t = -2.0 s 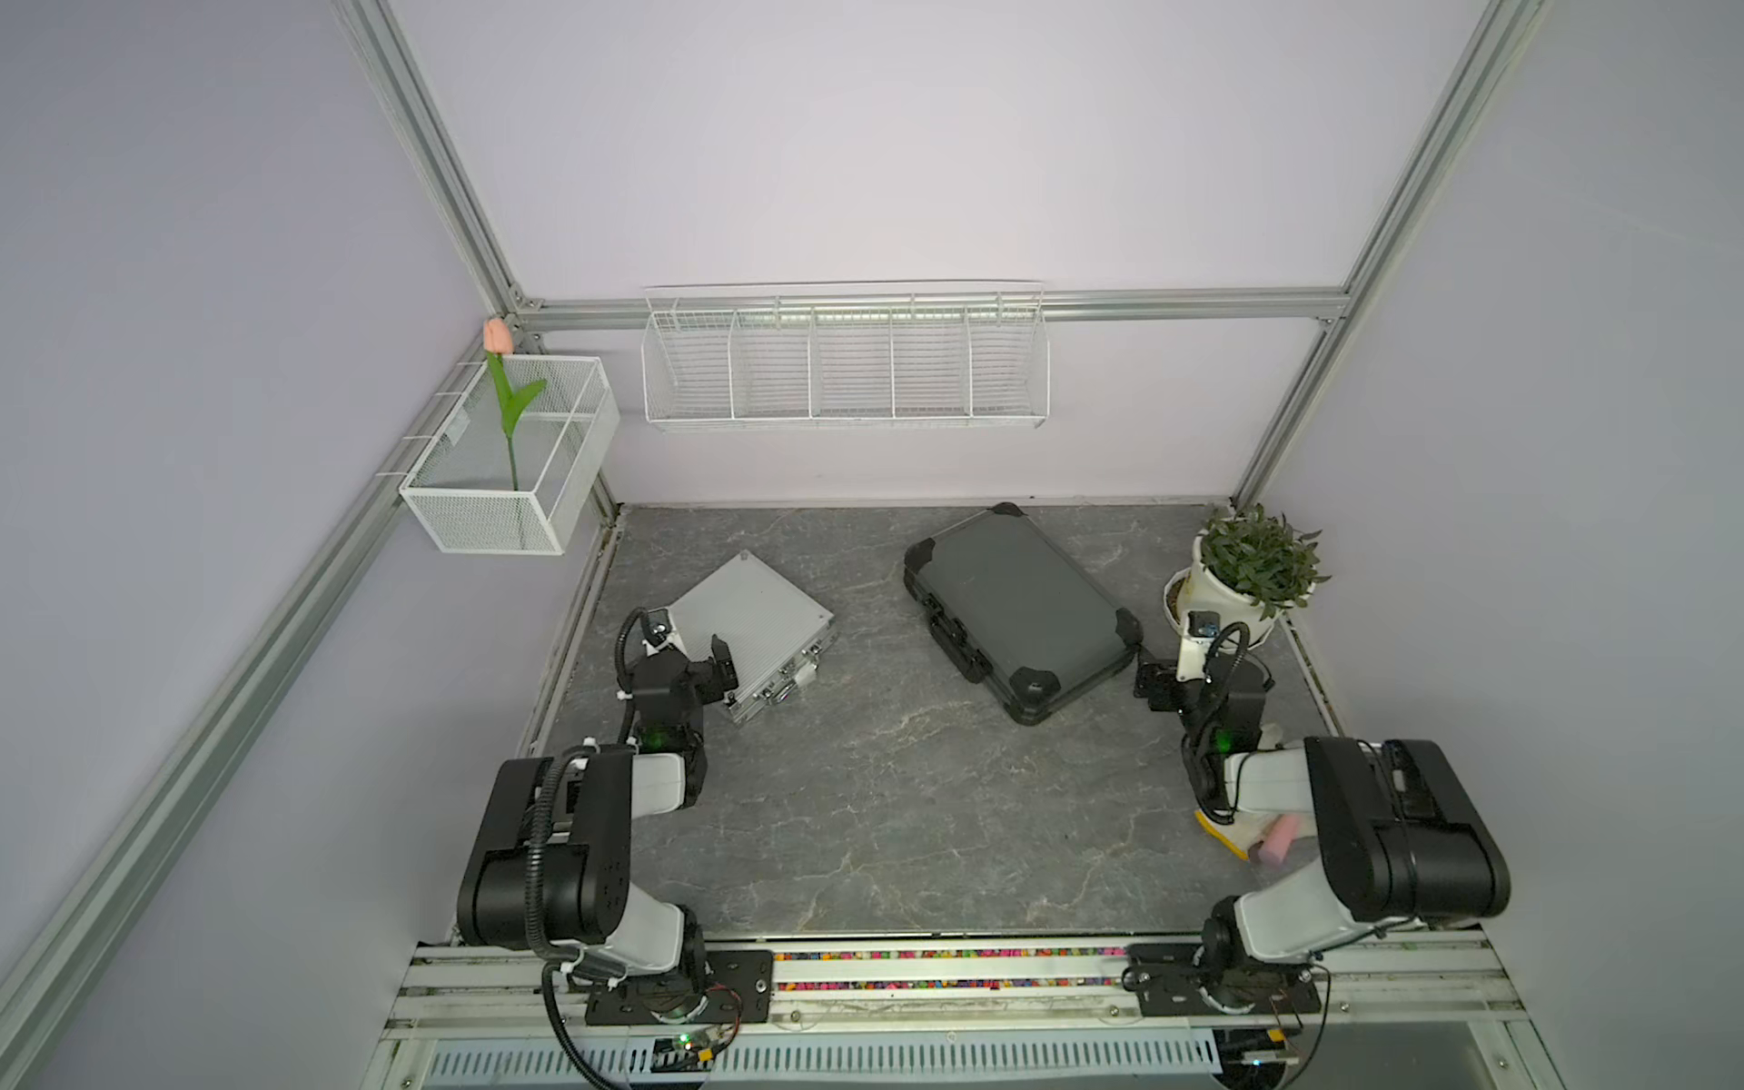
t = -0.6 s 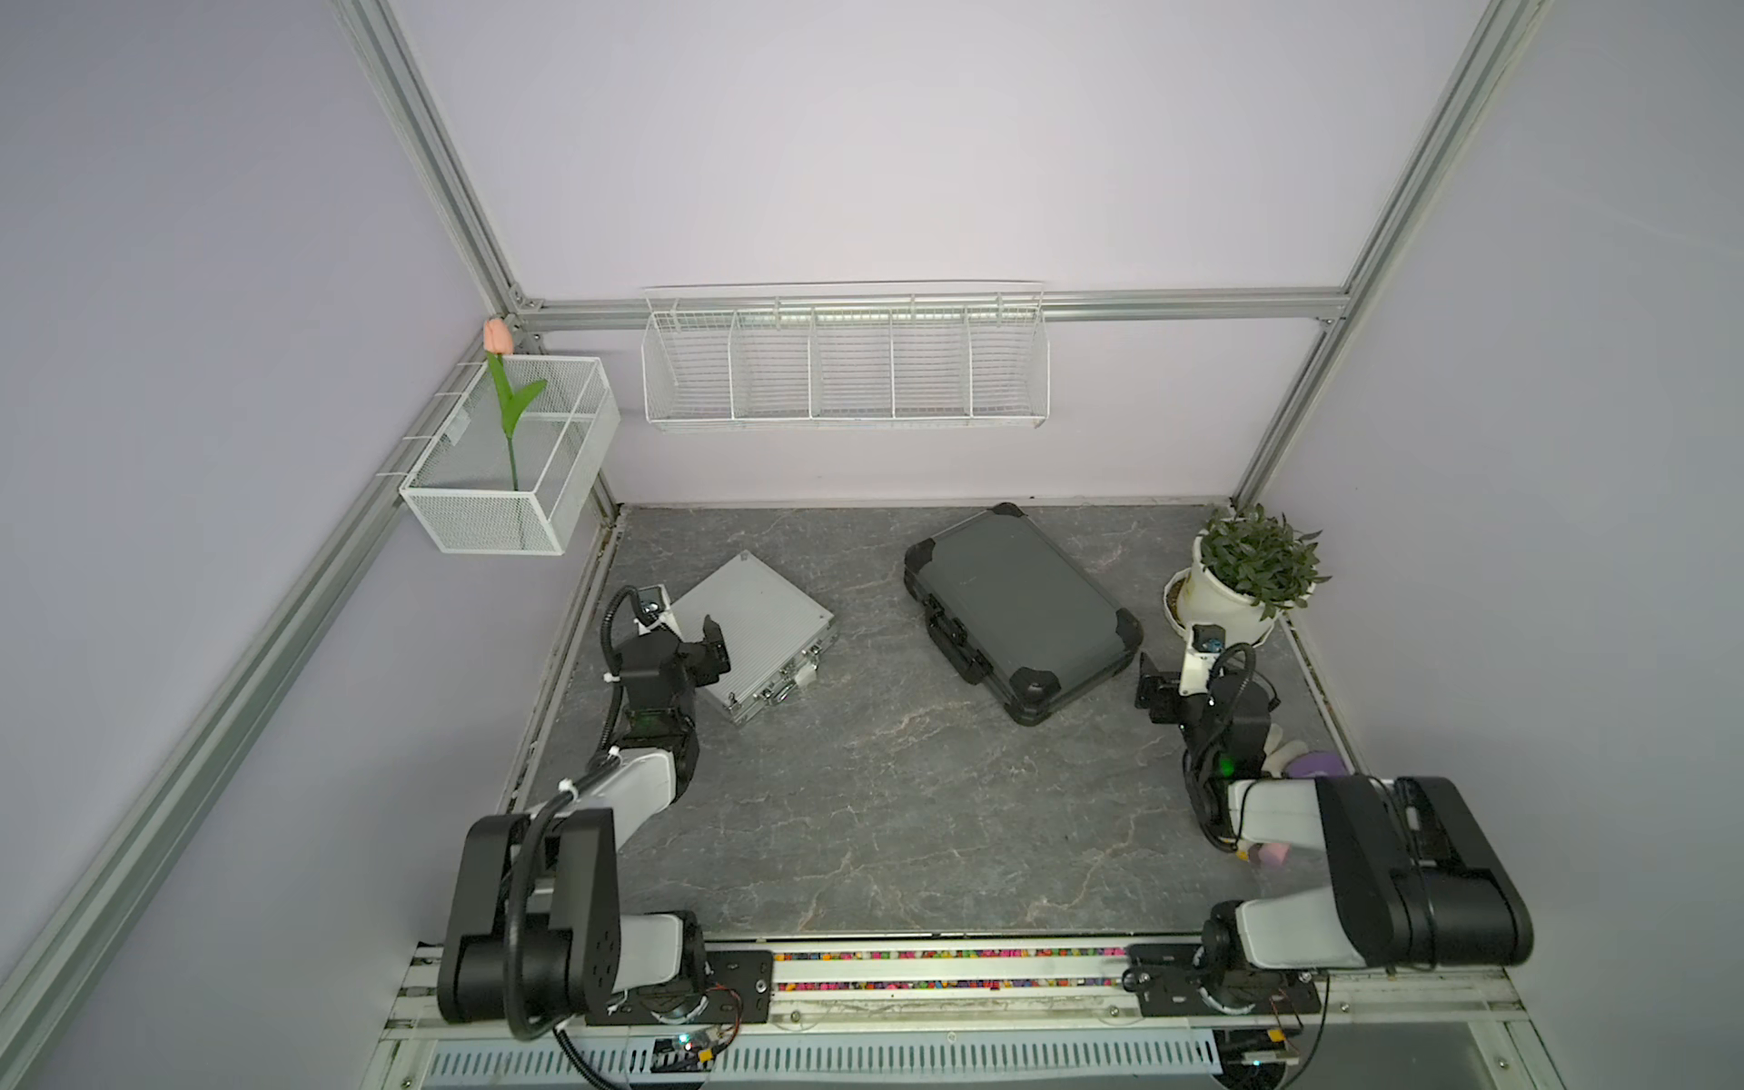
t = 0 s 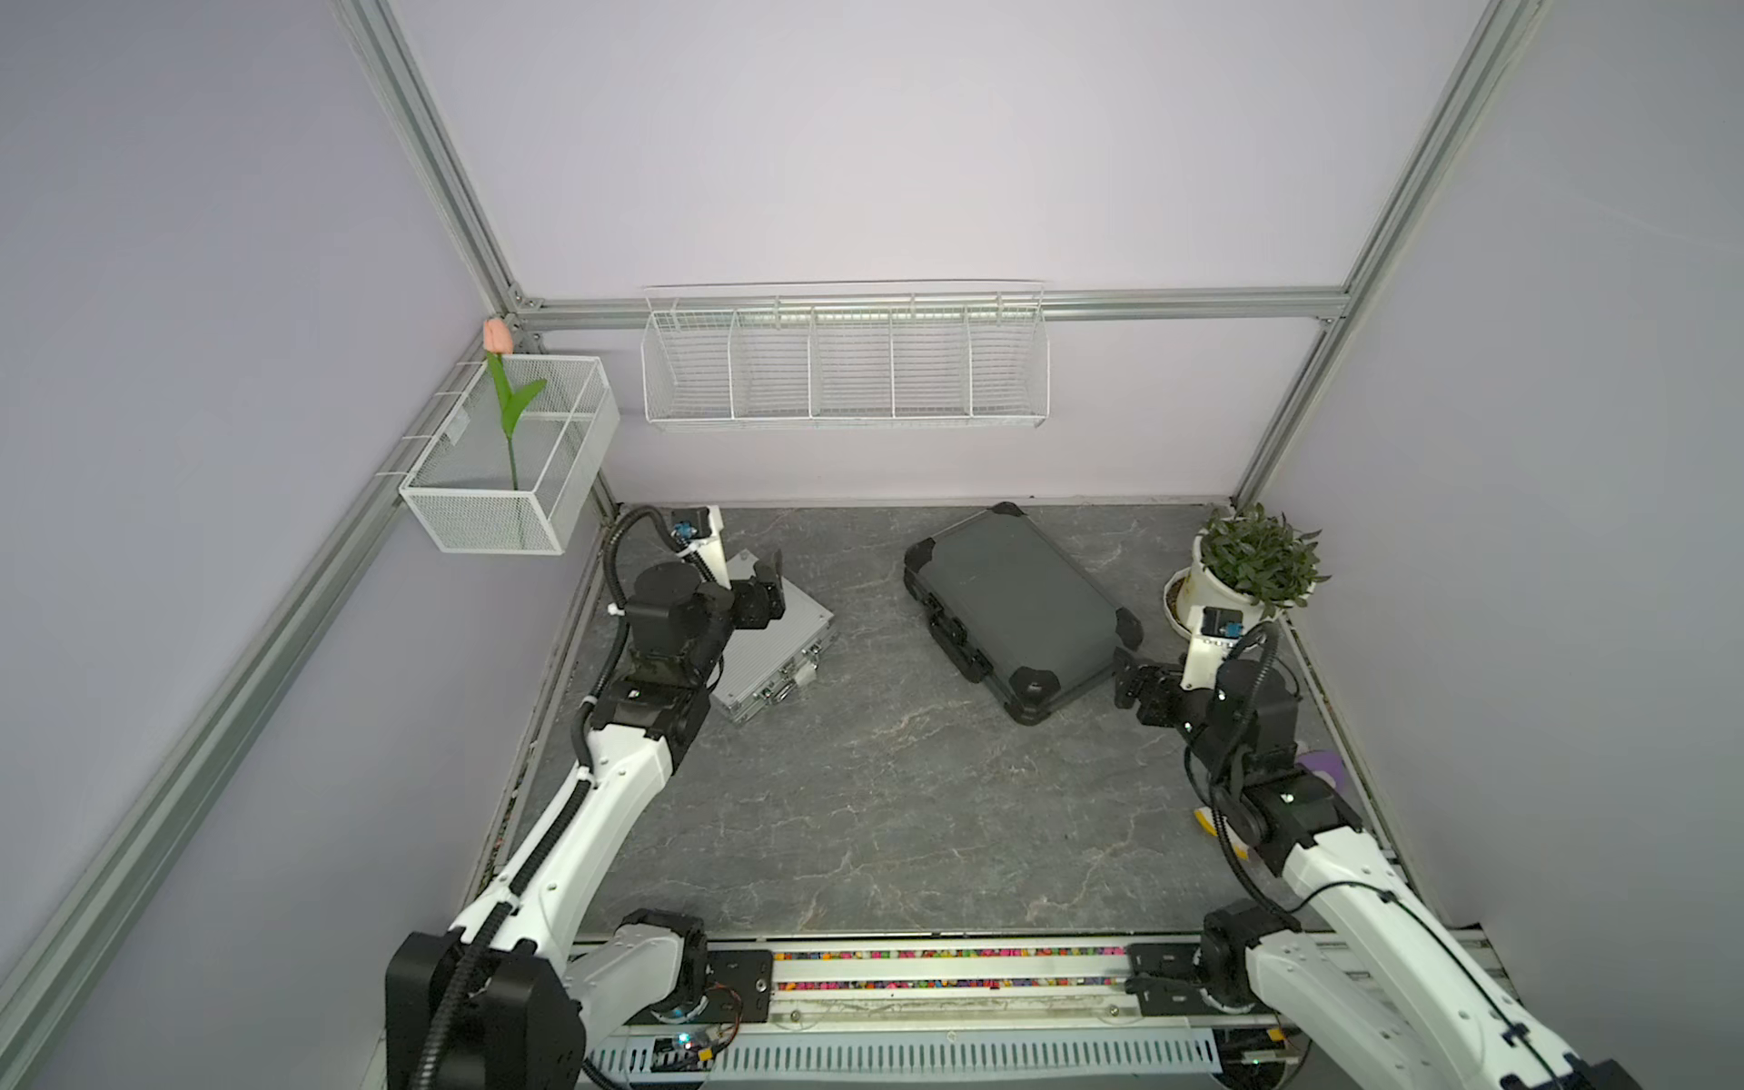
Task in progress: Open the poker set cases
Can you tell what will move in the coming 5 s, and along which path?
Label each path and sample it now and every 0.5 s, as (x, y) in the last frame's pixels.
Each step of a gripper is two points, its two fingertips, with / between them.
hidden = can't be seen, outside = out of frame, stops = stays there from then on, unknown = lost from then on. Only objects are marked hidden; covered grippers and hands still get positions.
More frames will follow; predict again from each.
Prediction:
robot's left gripper: (713, 556)/(774, 554) (795, 540)/(847, 544) (864, 525)/(906, 527) (899, 533)/(939, 533) (911, 536)/(948, 535) (923, 536)/(960, 536) (926, 536)/(964, 538) (924, 544)/(961, 546) stops
robot's right gripper: (1119, 650)/(1181, 657) (1088, 682)/(1149, 694) (1084, 679)/(1142, 693) (1084, 669)/(1129, 692) (1072, 667)/(1119, 697) (1072, 658)/(1118, 691) (1064, 660)/(1107, 692) (1062, 656)/(1102, 688) (1071, 645)/(1101, 674) stops

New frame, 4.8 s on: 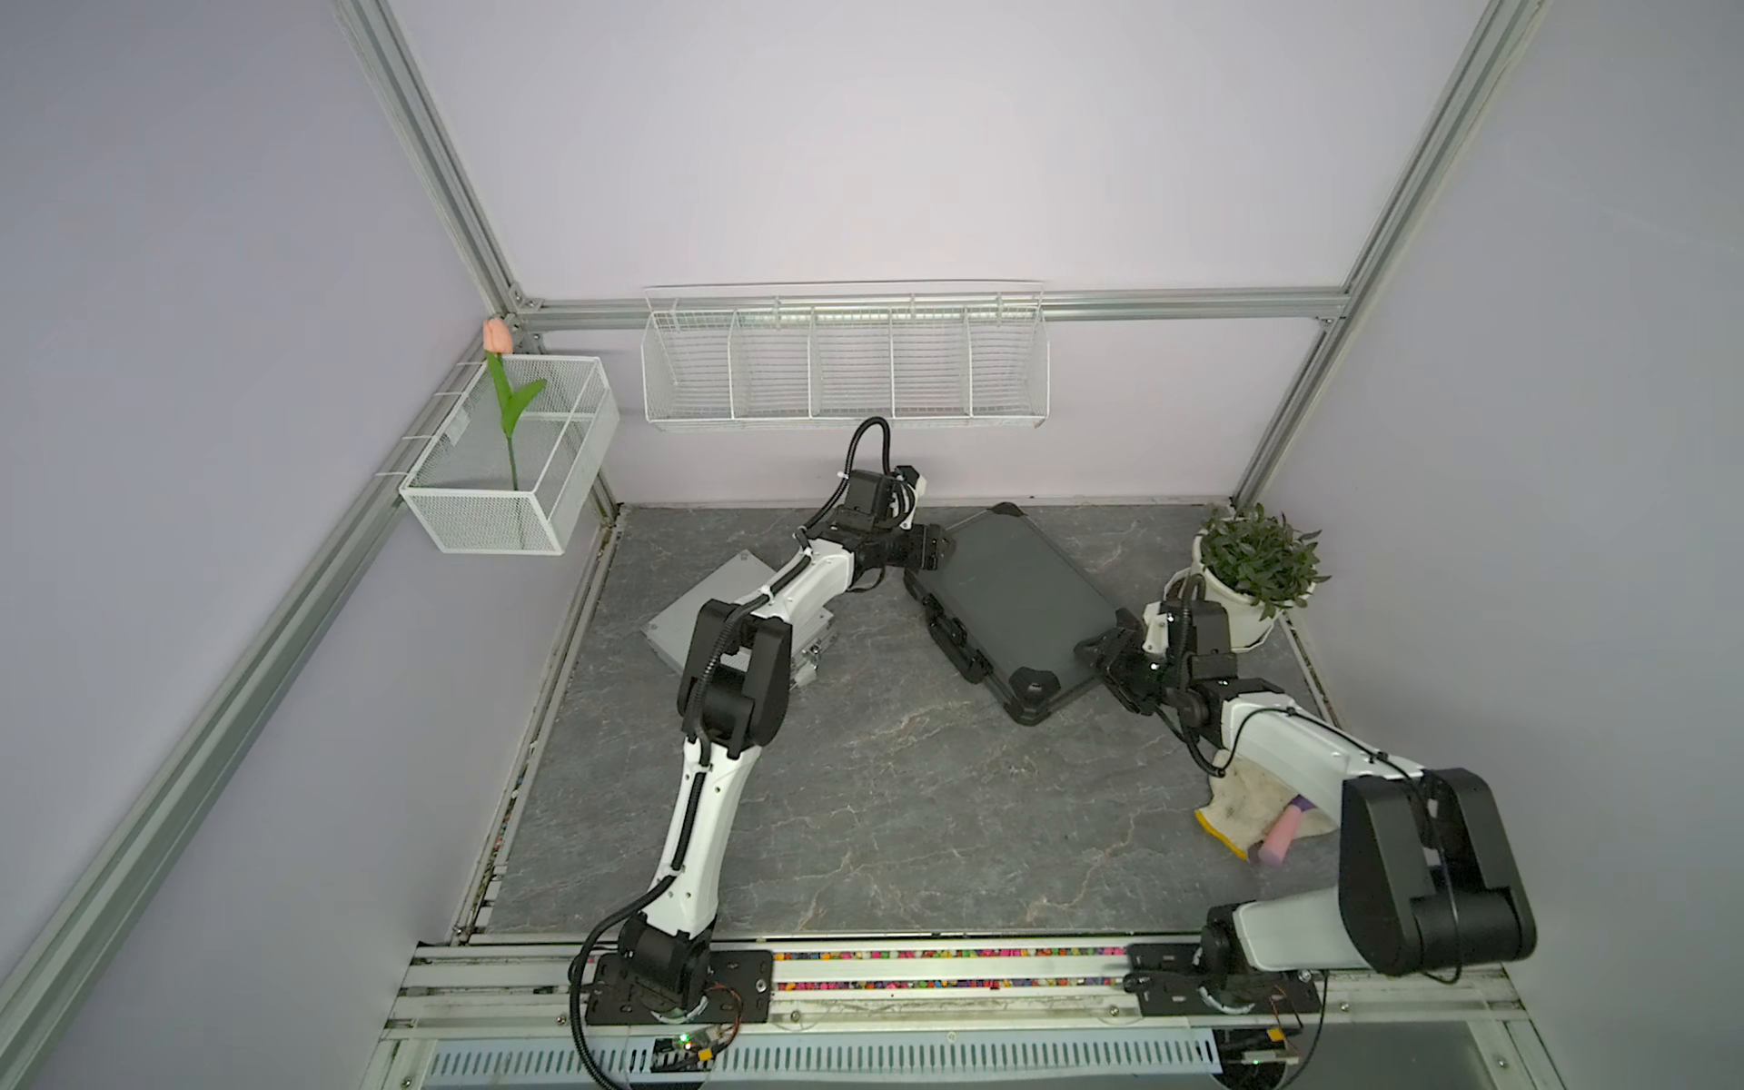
large dark grey poker case: (1022, 613) (1030, 619) (1038, 638) (1041, 657) (1041, 671) (1041, 676) (1041, 676) (1036, 680) (1028, 696) (1019, 711) (1019, 711)
robot's left gripper: (924, 547)/(960, 551) (926, 563)/(964, 565) (933, 600)/(973, 604) (926, 644)/(969, 652) (922, 693)/(969, 704) (922, 690)/(980, 696) (925, 683)/(981, 686) (912, 696)/(966, 696) (899, 723)/(955, 722) (896, 747)/(954, 747) (896, 748)/(954, 747)
robot's right gripper: (1076, 649)/(1098, 673) (1091, 649)/(1113, 675) (1106, 663)/(1136, 687) (1110, 666)/(1146, 692) (1104, 664)/(1152, 693) (1104, 661)/(1152, 687) (1095, 649)/(1147, 677) (1080, 647)/(1130, 669) (1077, 685)/(1126, 705) (1080, 718)/(1134, 738) (1100, 751)/(1156, 772)

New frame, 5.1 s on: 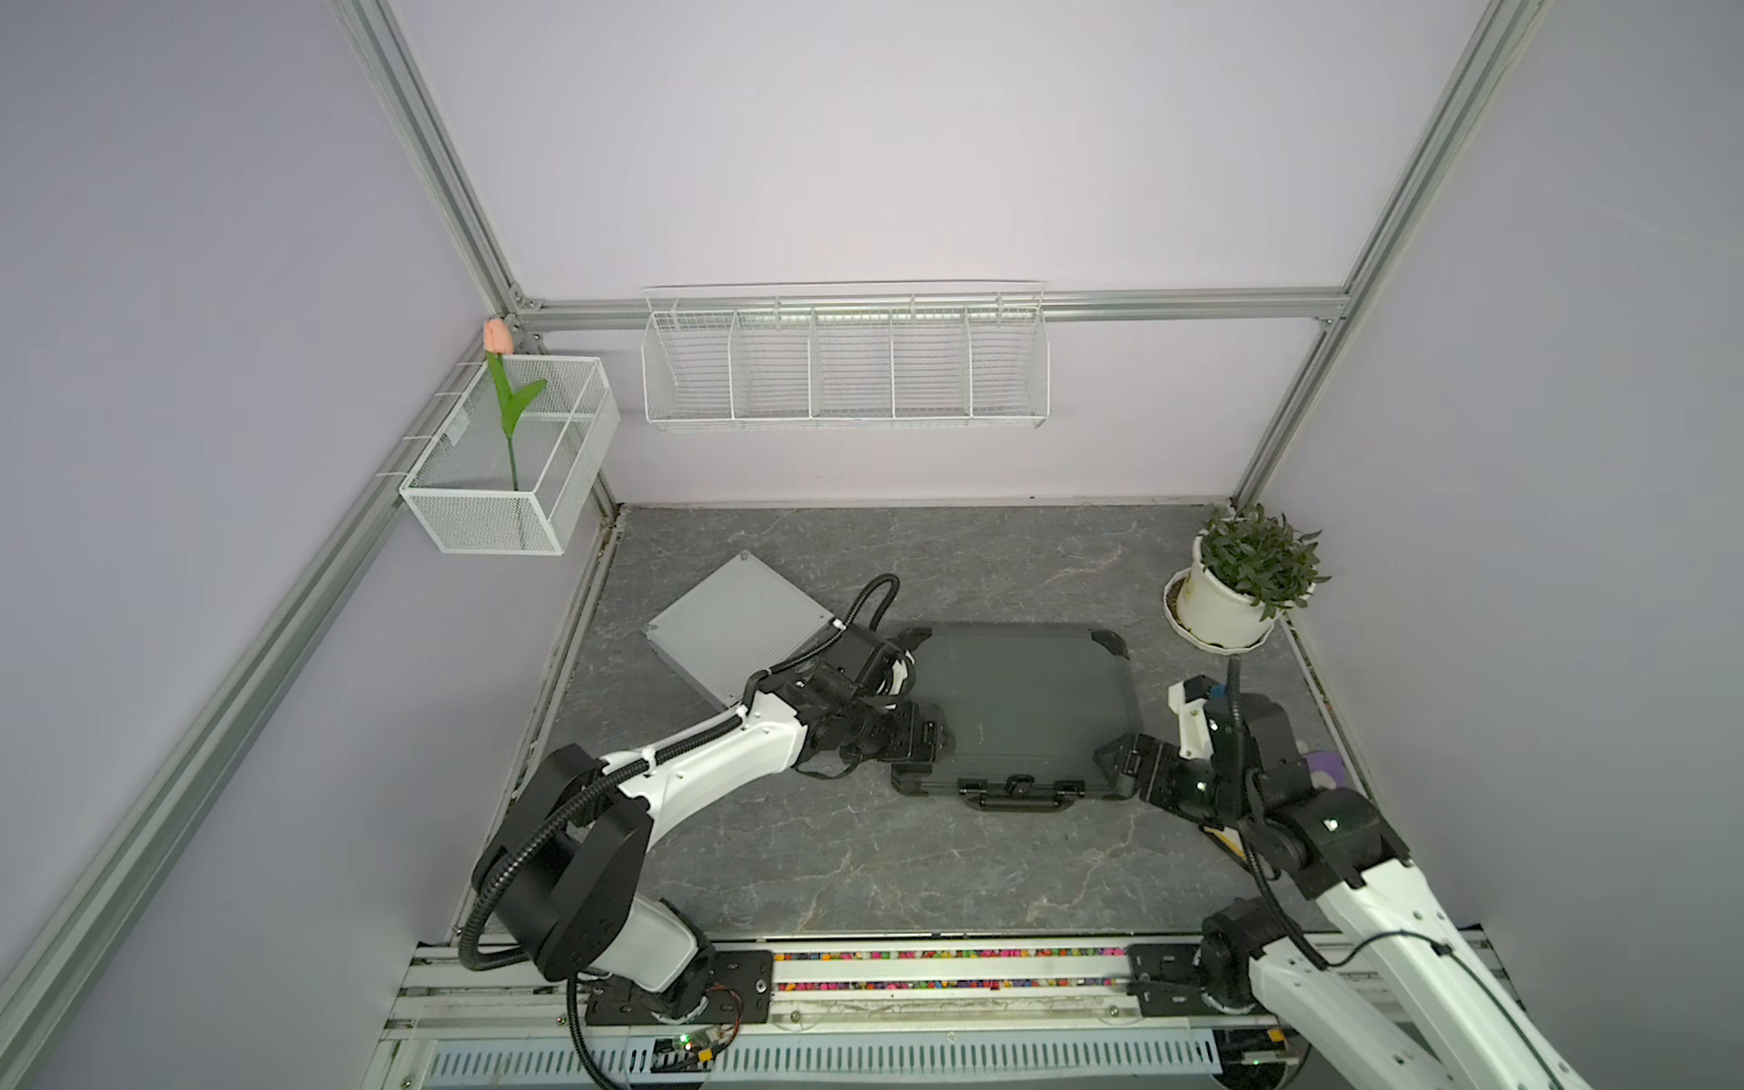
large dark grey poker case: (1019, 711) (1052, 711) stops
robot's left gripper: (896, 748)/(954, 747) (930, 760)/(985, 755) (928, 757)/(983, 752) (909, 733)/(965, 726) (917, 710)/(972, 703) (924, 689)/(976, 681) (920, 686)/(973, 680) (894, 655)/(952, 659) (960, 667)/(1005, 726) (1040, 766)/(1048, 840) (1050, 799)/(1050, 859)
robot's right gripper: (1098, 755)/(1153, 777) (1070, 790)/(1107, 805) (1078, 785)/(1123, 808) (1084, 776)/(1123, 798) (1093, 765)/(1134, 785) (1079, 771)/(1119, 789) (1081, 780)/(1115, 797) (1076, 802)/(1104, 822) stops

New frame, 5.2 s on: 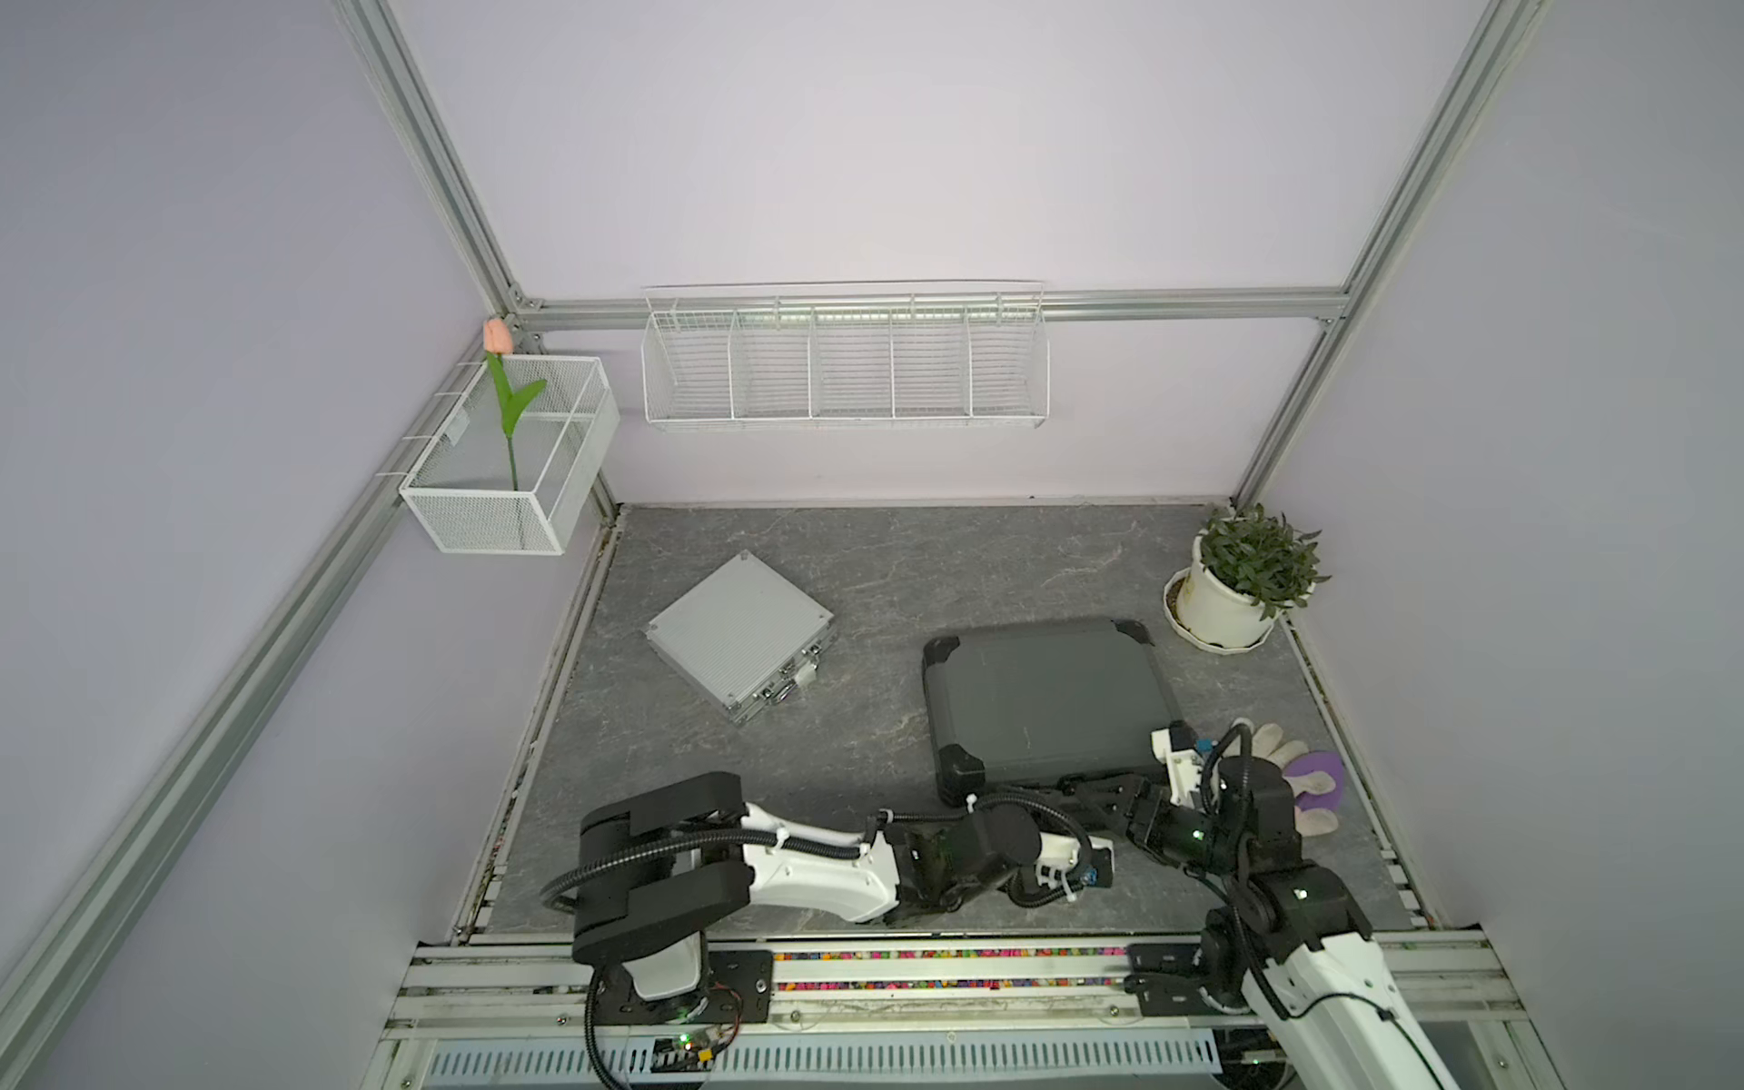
robot's left gripper: (1059, 794)/(1062, 848) (1057, 797)/(1062, 830) (1062, 790)/(1064, 800) (1064, 789)/(1066, 800) (1054, 788)/(1054, 799) (1043, 779)/(1042, 789) (1035, 755)/(1035, 766) (1036, 751)/(1035, 761) (1037, 742)/(1037, 751) stops
robot's right gripper: (1078, 791)/(1106, 811) (1079, 790)/(1106, 811) (1081, 788)/(1109, 810) (1090, 780)/(1124, 802) (1105, 756)/(1145, 763) (1103, 721)/(1148, 677) (1107, 755)/(1150, 682) (1133, 808)/(1155, 733) (1116, 814)/(1123, 759) (1101, 787)/(1105, 743) (1091, 774)/(1093, 731)

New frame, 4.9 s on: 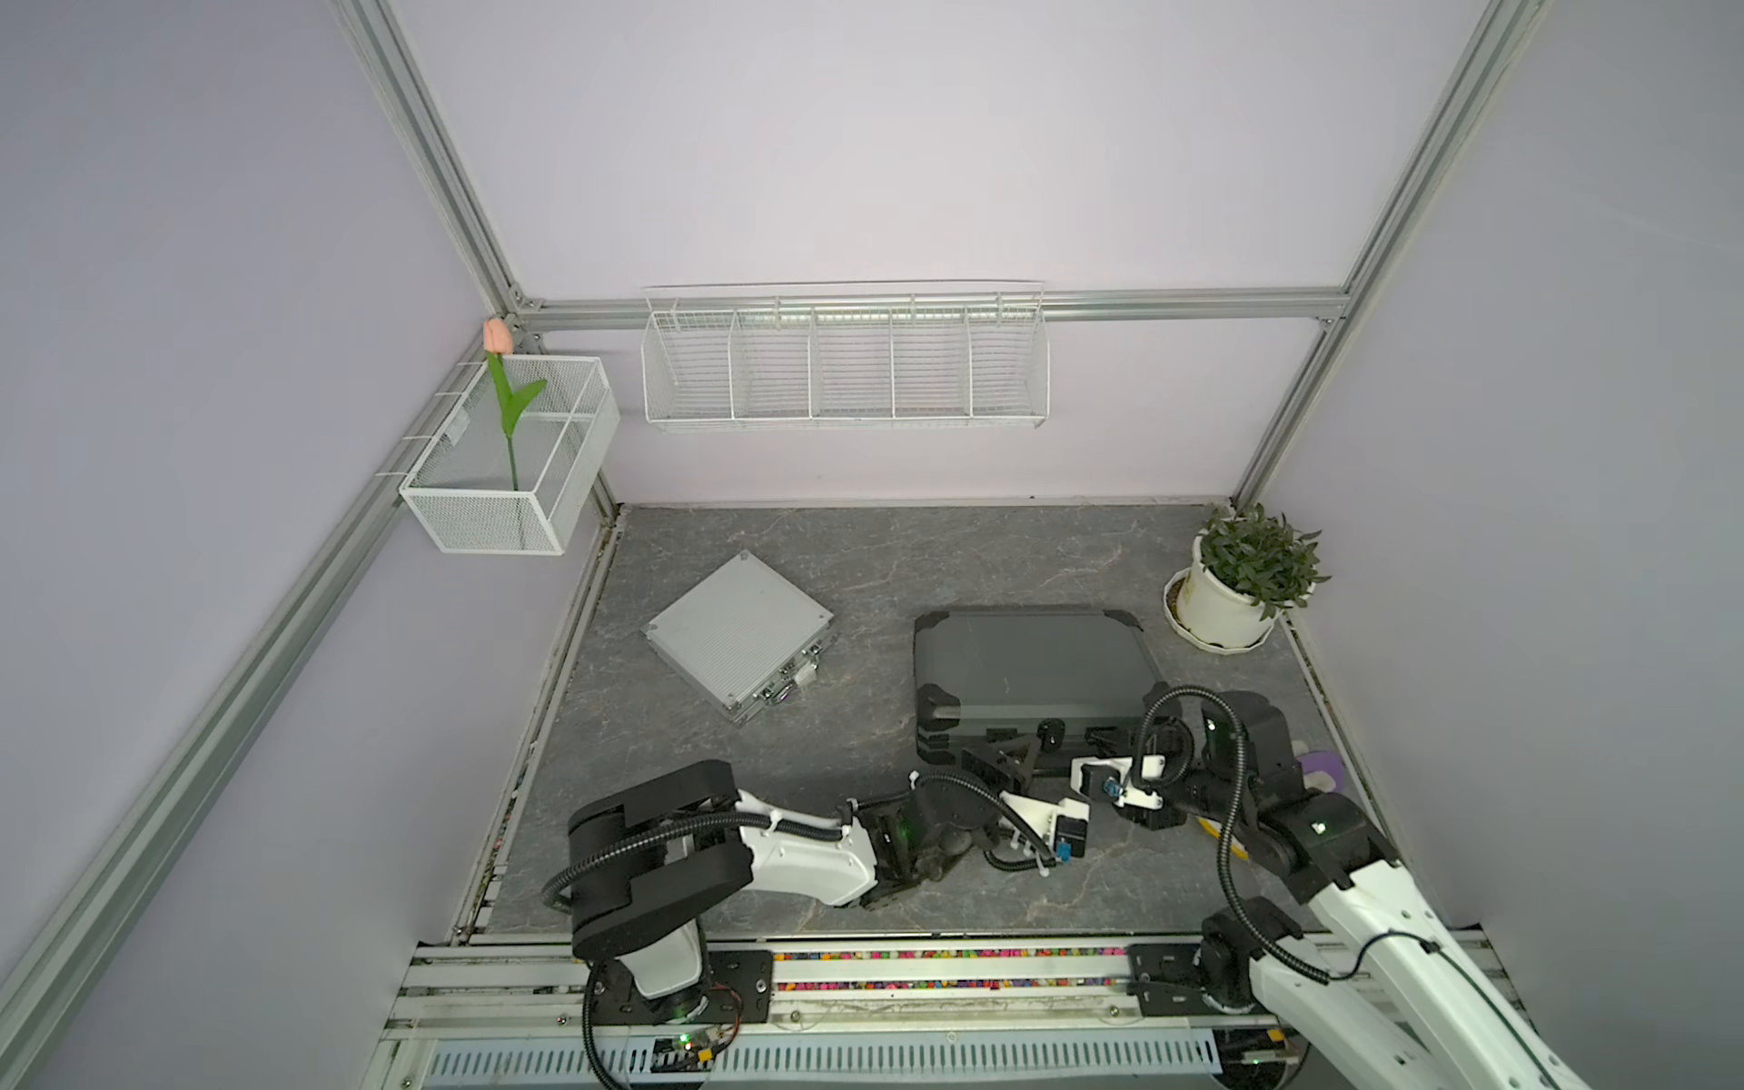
robot's left gripper: (1037, 736)/(1037, 746) (1038, 733)/(1037, 742) (1037, 729)/(1037, 738) (1038, 729)/(1038, 738) (1035, 719)/(1035, 732) (1003, 650)/(1025, 727) (1020, 689)/(1024, 775) (1035, 695)/(1035, 779) (1043, 698)/(1041, 777) (1059, 697)/(1056, 771) (1060, 698)/(1058, 764)
robot's right gripper: (1094, 778)/(1096, 734) (1085, 772)/(1087, 731) (1080, 768)/(1083, 731) (1074, 757)/(1076, 727) (1073, 742)/(1074, 727) (1081, 780)/(1081, 768) (1086, 770)/(1087, 758) (1086, 753)/(1087, 741) (1087, 736)/(1090, 724) stops

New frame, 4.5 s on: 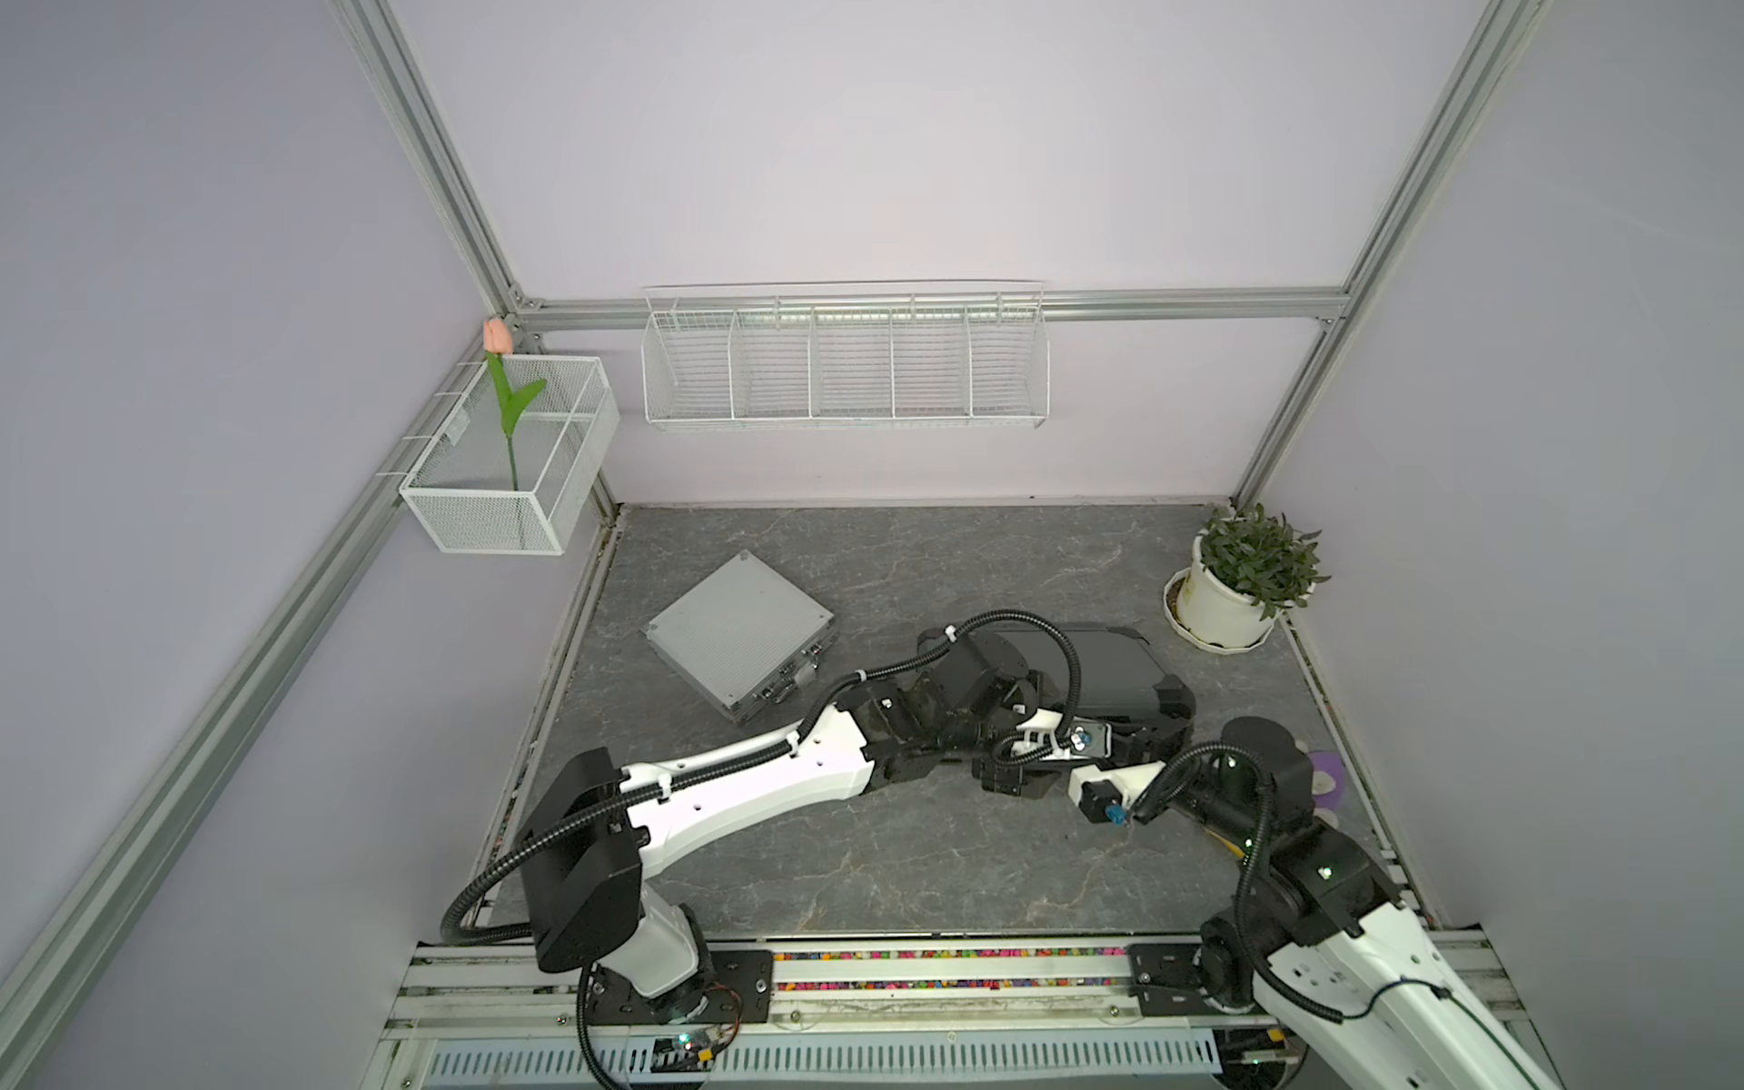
large dark grey poker case: (1052, 698) (1052, 699) (1052, 700) (1052, 700) (1053, 705) (1057, 726) (1055, 747) stops
robot's left gripper: (1059, 697)/(1056, 770) (1061, 697)/(1059, 764) (1064, 707)/(1061, 754) (1067, 714)/(1063, 755) (1052, 671)/(1054, 745) (995, 631)/(1020, 697) (984, 651)/(1018, 700) (961, 687)/(994, 732) (954, 691)/(988, 736) (937, 698)/(973, 743) (937, 717)/(973, 764)
robot's right gripper: (1086, 734)/(1088, 722) (1085, 732)/(1087, 720) (1084, 732)/(1087, 720) (1083, 730)/(1085, 718) (1084, 739)/(1086, 727) (1090, 807)/(1090, 794) (1093, 836)/(1093, 823) (1096, 840)/(1095, 826) (1095, 847)/(1093, 805) (1094, 828)/(1097, 787) (1093, 825)/(1098, 779)

